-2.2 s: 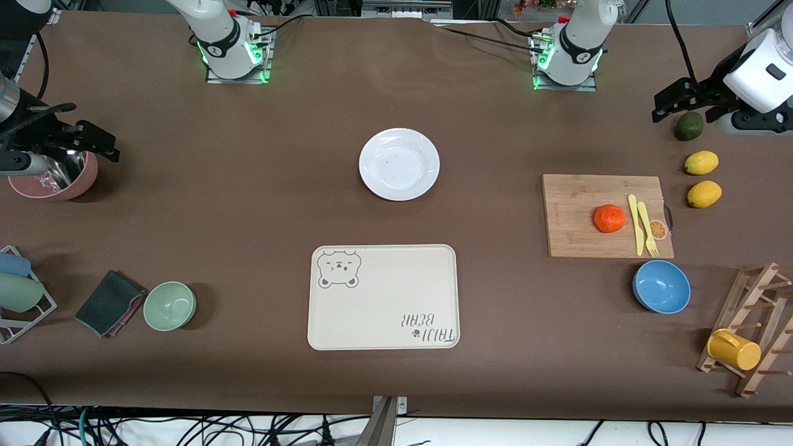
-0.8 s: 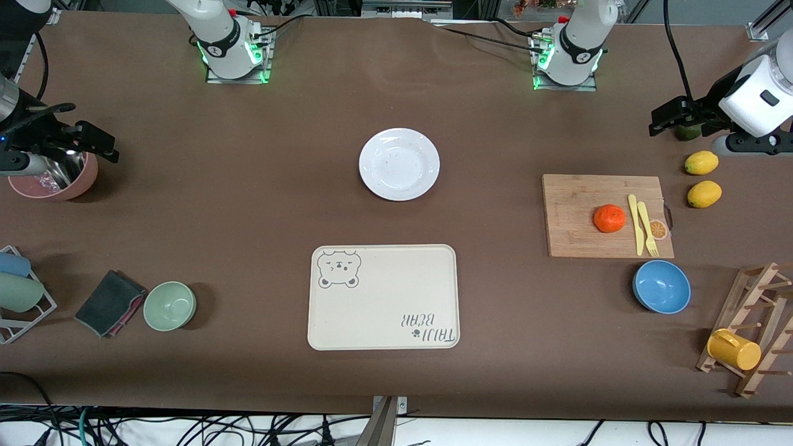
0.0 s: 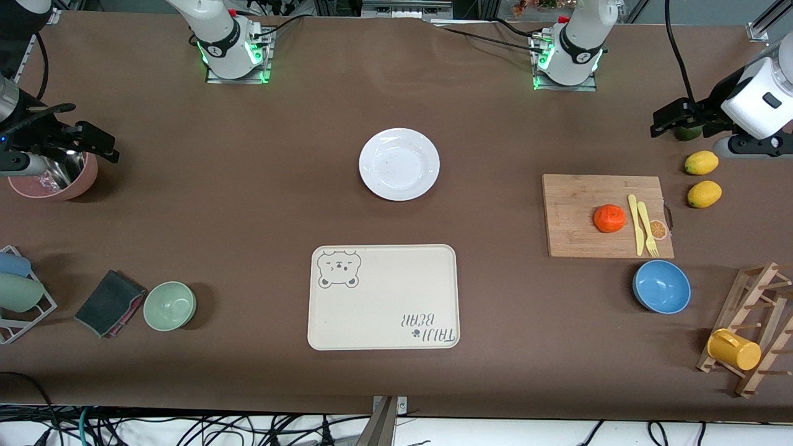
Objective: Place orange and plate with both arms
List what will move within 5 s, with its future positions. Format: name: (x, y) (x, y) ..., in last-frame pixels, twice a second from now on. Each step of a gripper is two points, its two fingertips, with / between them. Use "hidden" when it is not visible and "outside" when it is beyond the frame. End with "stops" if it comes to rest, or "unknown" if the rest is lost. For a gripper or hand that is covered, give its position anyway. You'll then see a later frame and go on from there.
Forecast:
robot's left gripper: (654, 132)/(702, 132) (654, 132)/(702, 132) (654, 132)/(702, 132) (654, 132)/(702, 132) (654, 132)/(702, 132) (653, 131)/(701, 132) (654, 136)/(701, 136) (659, 145)/(705, 145) (628, 183)/(669, 185) (602, 205)/(637, 205) (603, 214)/(634, 211)

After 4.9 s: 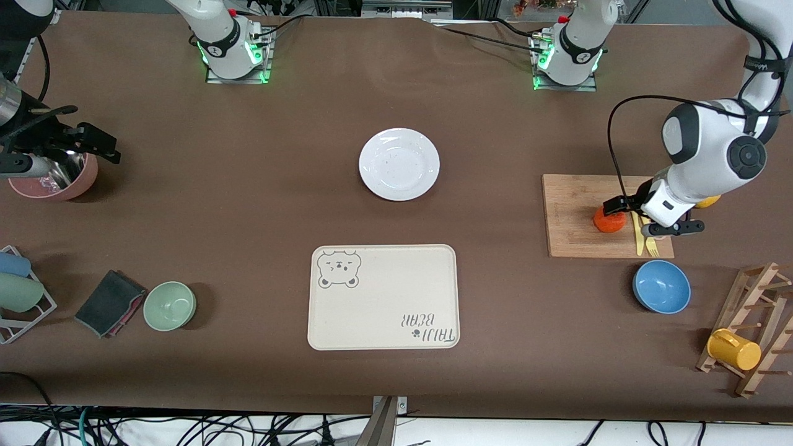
orange: (610, 218) (610, 218) (593, 213) (576, 208) hidden hidden hidden hidden hidden (395, 155) (395, 155)
robot's left gripper: (605, 212)/(637, 210) (596, 218)/(626, 216) (599, 219)/(622, 216) (587, 209)/(613, 210) (509, 194)/(536, 197) (429, 163)/(454, 164) (395, 141)/(419, 140) (383, 151)/(406, 150) (382, 155)/(408, 153) (399, 173)/(429, 166) (490, 185)/(525, 177)
robot's right gripper: (69, 160)/(116, 159) (69, 160)/(116, 159) (69, 160)/(116, 159) (69, 160)/(116, 159) (69, 160)/(116, 159) (69, 160)/(116, 160) (69, 160)/(117, 160) (69, 160)/(117, 159) (73, 159)/(120, 158) (104, 157)/(150, 154) (152, 145)/(189, 137)

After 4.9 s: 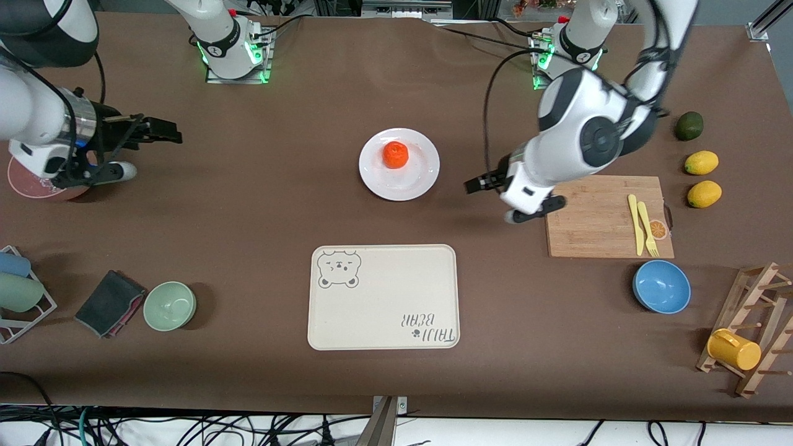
robot's left gripper: (472, 186)/(505, 177) (564, 158)/(607, 155) (642, 133)/(690, 130) (649, 151)/(695, 145) (652, 146)/(699, 141) (647, 147)/(695, 142) (651, 147)/(698, 143) (651, 148)/(699, 146) (652, 154)/(700, 152) stops
robot's right gripper: (140, 145)/(179, 139) (196, 153)/(220, 140) (238, 167)/(251, 150) (283, 180)/(290, 165) (319, 183)/(329, 168) (350, 184)/(361, 169) (362, 180)/(374, 164) (369, 182)/(380, 166) (376, 177)/(380, 172) stops

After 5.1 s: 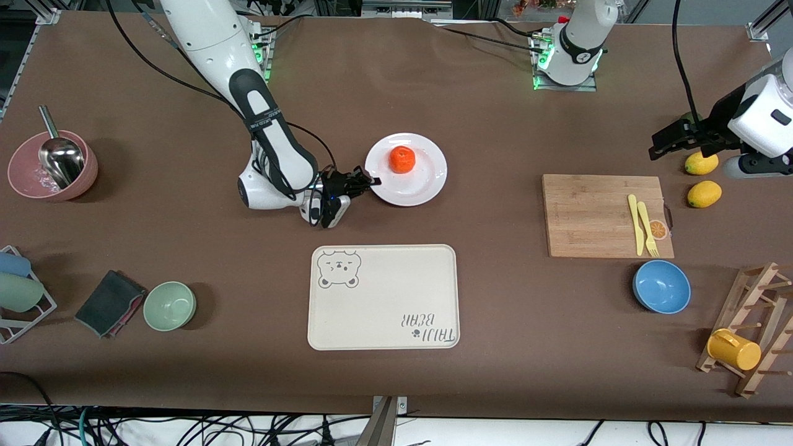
orange: (401, 160) (407, 214) (403, 254) (399, 289) stops
white plate: (406, 168) (410, 226) (404, 267) (398, 302) stops
robot's right gripper: (379, 182)/(380, 181) (377, 231)/(378, 231) (374, 289)/(374, 289) (365, 298)/(366, 298) (363, 296)/(373, 293) (332, 297)/(358, 286) (272, 282)/(306, 270) (198, 249)/(242, 245) (118, 169)/(168, 168) (96, 163)/(143, 164) (76, 155)/(123, 157)

